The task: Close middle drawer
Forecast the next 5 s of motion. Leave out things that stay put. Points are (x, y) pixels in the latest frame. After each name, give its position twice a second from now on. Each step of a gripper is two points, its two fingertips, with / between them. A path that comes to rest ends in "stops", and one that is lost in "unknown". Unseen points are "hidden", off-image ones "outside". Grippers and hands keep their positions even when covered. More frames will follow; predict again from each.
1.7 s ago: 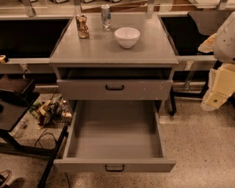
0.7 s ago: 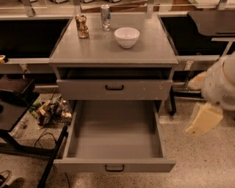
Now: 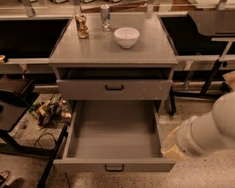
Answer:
grey drawer with black handle: (115, 135) (115, 135) (115, 135) (115, 135) (115, 135) (115, 135) (115, 135) (115, 134) (115, 131) (115, 126) (115, 123)
robot gripper with yellow fingers: (164, 144)/(162, 151) (160, 167)/(159, 172) (158, 173)/(157, 176) (156, 173)/(155, 176) (155, 181)/(154, 183) (152, 186)/(151, 187) (144, 182)/(143, 185) (140, 175)/(139, 178) (138, 168)/(137, 171) (136, 161)/(135, 164) (136, 156)/(135, 159)

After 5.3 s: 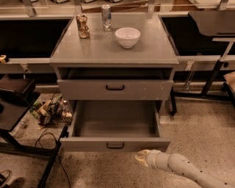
grey drawer with black handle: (116, 121) (116, 120) (116, 119) (115, 116) (116, 115) (115, 113) (115, 111) (116, 111) (116, 109) (116, 107) (116, 106)
robot gripper with yellow fingers: (136, 154)/(135, 157) (134, 152)/(133, 154) (134, 151)/(133, 153) (134, 146)/(133, 149) (135, 145)/(134, 147) (135, 141)/(134, 143) (136, 138)/(135, 141) (137, 138)/(136, 140) (138, 134)/(138, 137) (139, 131)/(138, 133) (137, 129)/(137, 131)

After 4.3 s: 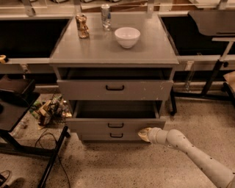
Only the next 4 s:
grey drawer with black handle: (116, 107) (116, 106) (116, 105) (116, 104) (116, 103) (116, 103) (116, 101) stops
robot gripper with yellow fingers: (139, 131)/(138, 134) (138, 129)/(137, 132) (136, 127)/(136, 130) (136, 125)/(135, 128) (136, 125)/(136, 127) (137, 124)/(133, 131) (138, 121)/(131, 138) (139, 121)/(131, 136) (138, 121)/(132, 131)

